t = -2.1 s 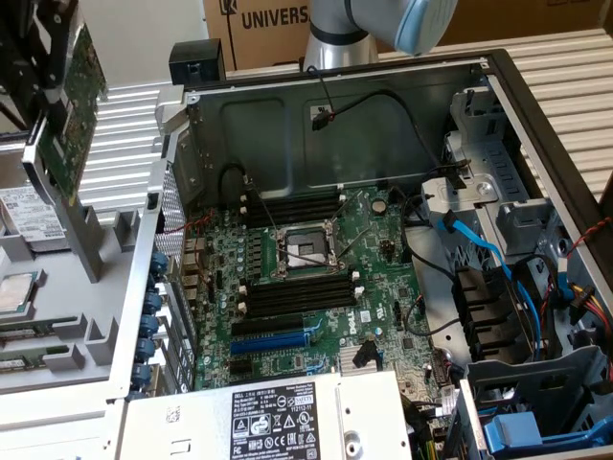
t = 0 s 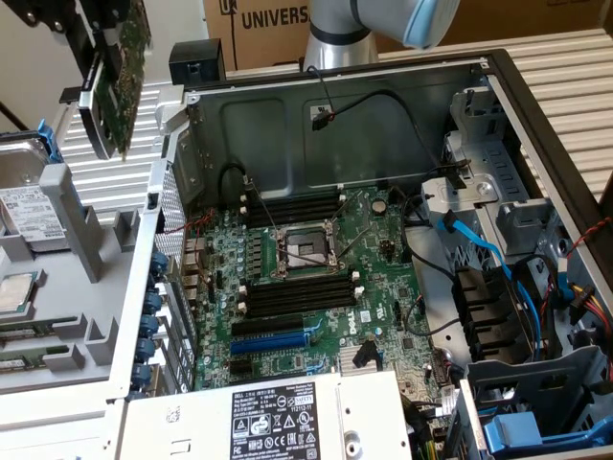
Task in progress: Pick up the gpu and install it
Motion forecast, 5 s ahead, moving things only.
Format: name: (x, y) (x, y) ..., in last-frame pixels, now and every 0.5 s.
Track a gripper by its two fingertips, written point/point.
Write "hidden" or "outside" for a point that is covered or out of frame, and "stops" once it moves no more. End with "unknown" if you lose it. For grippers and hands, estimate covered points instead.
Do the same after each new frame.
green graphics card: (115, 78) (134, 75) (150, 75) (156, 74) (158, 74) (159, 74) (160, 74) (173, 73) (190, 72) (206, 70) (228, 69)
black robot gripper: (89, 81)/(113, 80) (109, 80)/(133, 78) (126, 78)/(149, 77) (132, 78)/(155, 77) (135, 78)/(159, 76) (137, 78)/(161, 76) (139, 78)/(163, 76) (155, 76)/(179, 74) (174, 75)/(198, 72) (193, 73)/(217, 71) (217, 72)/(240, 68)

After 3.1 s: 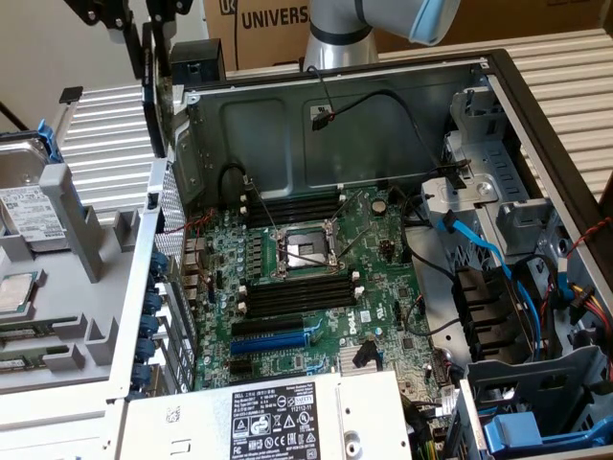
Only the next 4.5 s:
green graphics card: (160, 74) (176, 73) (193, 71) (209, 70) (233, 69) (253, 67) (267, 66) stops
black robot gripper: (140, 78)/(164, 76) (159, 76)/(183, 74) (178, 75)/(201, 72) (197, 73)/(220, 70) (223, 71)/(246, 68) (244, 69)/(267, 67) (259, 68)/(282, 65) stops

